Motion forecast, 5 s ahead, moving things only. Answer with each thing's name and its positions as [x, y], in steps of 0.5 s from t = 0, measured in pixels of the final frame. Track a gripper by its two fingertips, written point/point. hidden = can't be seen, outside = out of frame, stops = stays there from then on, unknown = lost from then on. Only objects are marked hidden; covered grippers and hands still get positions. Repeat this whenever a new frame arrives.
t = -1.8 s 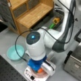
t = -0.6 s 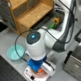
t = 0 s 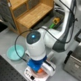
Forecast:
orange toy carrot: [40, 70] [40, 70] [40, 70] [40, 70] [39, 69] [39, 67] [38, 66] [38, 63] [39, 59] [40, 55] [40, 49]
gripper: [38, 64]/[47, 71] [39, 65]/[46, 71] [41, 67]/[44, 69] [41, 67]/[44, 69] [40, 65]/[44, 68] [39, 64]/[44, 66] [36, 62]/[42, 62] [34, 59]/[40, 58] [36, 58]/[40, 55] [35, 54]/[39, 50] [35, 48]/[39, 45]

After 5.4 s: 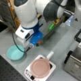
orange toy carrot: [39, 42] [40, 37] [41, 32] [42, 31] [43, 29] [44, 29] [44, 31] [44, 33] stops
gripper: [34, 41]/[38, 38] [35, 34]/[38, 30] [37, 32]/[40, 29] [38, 29]/[41, 26] [38, 27]/[41, 24] [40, 28]/[42, 25] [40, 28]/[42, 25] [37, 30]/[43, 24] [37, 29]/[44, 23] [37, 32]/[46, 28] [38, 32]/[50, 31]

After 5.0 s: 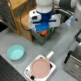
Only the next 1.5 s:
gripper: [38, 32]/[50, 31] [42, 29]/[54, 31] [46, 29]/[56, 33] [49, 28]/[59, 33]

